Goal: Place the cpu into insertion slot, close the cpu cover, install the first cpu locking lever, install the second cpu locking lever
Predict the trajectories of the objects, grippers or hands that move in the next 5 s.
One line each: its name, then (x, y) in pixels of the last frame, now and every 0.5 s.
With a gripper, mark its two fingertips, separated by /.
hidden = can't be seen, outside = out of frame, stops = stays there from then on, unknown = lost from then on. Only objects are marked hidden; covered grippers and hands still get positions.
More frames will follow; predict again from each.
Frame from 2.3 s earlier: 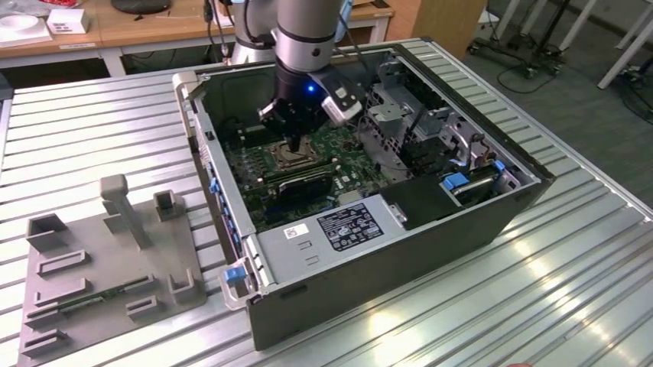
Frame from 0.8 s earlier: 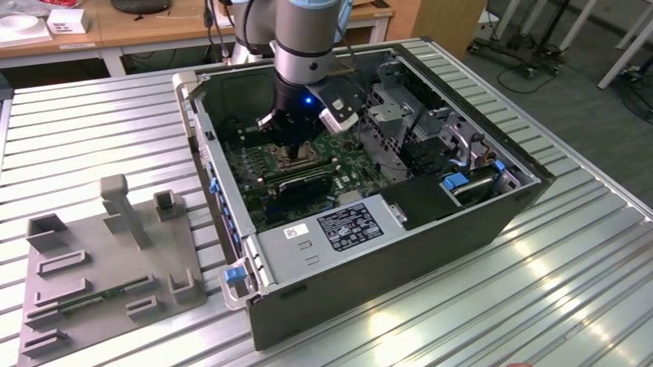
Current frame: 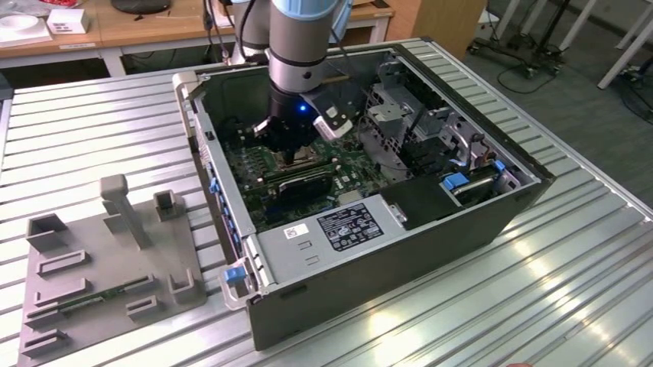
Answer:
gripper: (289, 163)/(289, 163) (287, 166)/(287, 166) (285, 168)/(285, 168) (284, 169)/(284, 169) (284, 170)/(284, 170) stops

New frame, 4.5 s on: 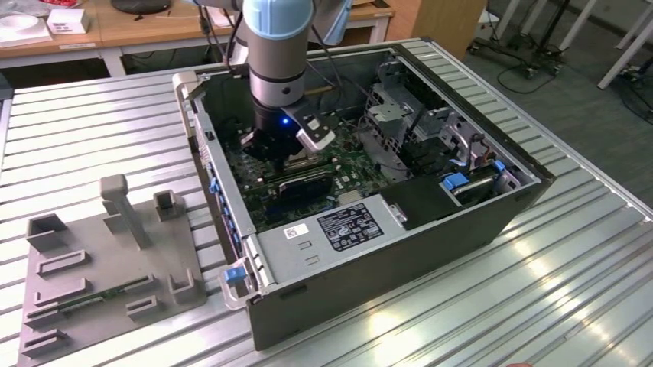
gripper: (279, 171)/(279, 171) (279, 171)/(279, 171) (279, 171)/(279, 171) (279, 172)/(279, 172) (279, 171)/(279, 171) (279, 168)/(279, 168) (279, 165)/(279, 165) (279, 161)/(279, 161) stops

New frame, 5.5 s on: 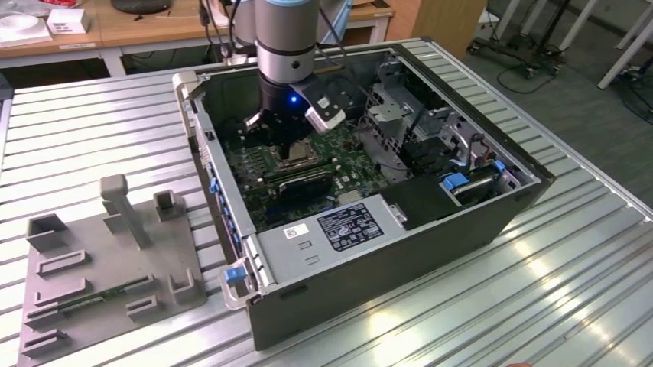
gripper: (285, 157)/(285, 157) (286, 157)/(286, 157) (287, 157)/(286, 157) (289, 156)/(289, 156) (293, 155)/(293, 155) (297, 154)/(297, 154) (301, 153)/(300, 153) (303, 152)/(303, 152) stops

